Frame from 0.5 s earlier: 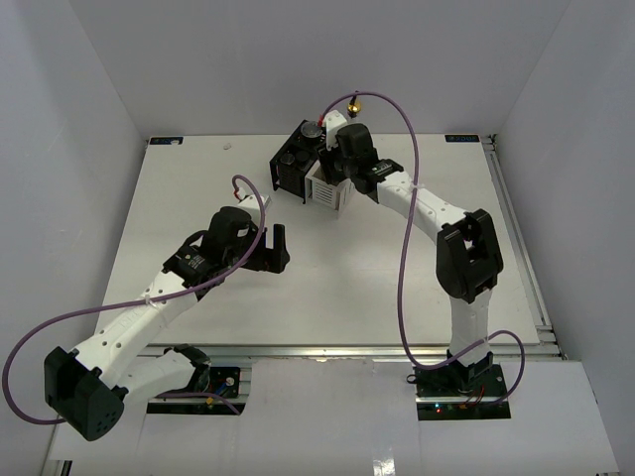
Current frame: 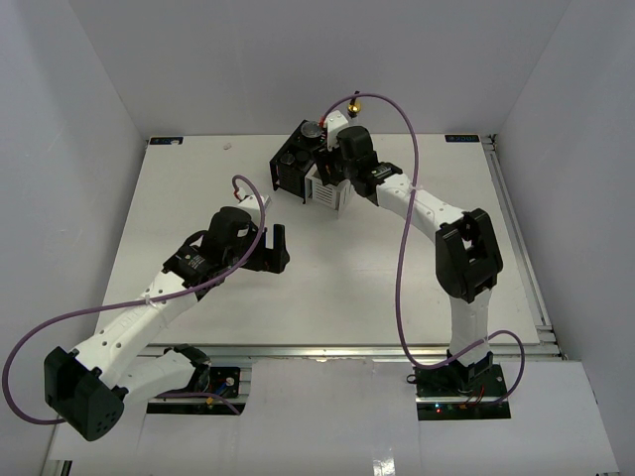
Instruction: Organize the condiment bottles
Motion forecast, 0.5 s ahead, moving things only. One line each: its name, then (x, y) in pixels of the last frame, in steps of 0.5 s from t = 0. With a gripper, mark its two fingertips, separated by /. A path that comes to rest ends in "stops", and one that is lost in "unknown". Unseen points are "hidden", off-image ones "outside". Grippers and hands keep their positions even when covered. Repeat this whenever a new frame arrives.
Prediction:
robot's right gripper: (321, 169)/(342, 158) (328, 163)/(359, 148)

